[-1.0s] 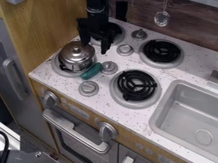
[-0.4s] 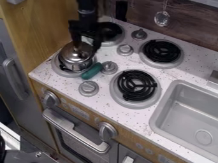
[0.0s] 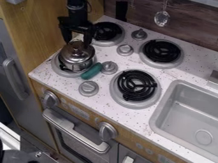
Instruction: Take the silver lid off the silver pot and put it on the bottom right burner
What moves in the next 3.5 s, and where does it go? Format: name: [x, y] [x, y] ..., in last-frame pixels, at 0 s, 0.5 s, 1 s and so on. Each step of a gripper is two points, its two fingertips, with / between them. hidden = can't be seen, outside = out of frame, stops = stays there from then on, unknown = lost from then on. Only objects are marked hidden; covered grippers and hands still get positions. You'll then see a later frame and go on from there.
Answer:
silver lid: [77, 52] [77, 52] [78, 52] [81, 48] [106, 58] [131, 87] [139, 92] [138, 83]
black robot gripper: [67, 43]/[86, 48] [71, 51]/[84, 55] [74, 54]/[80, 56] [77, 49]/[84, 50] [102, 56]/[108, 60] [127, 86]/[132, 89] [135, 91]/[141, 95] [134, 82]/[140, 84]

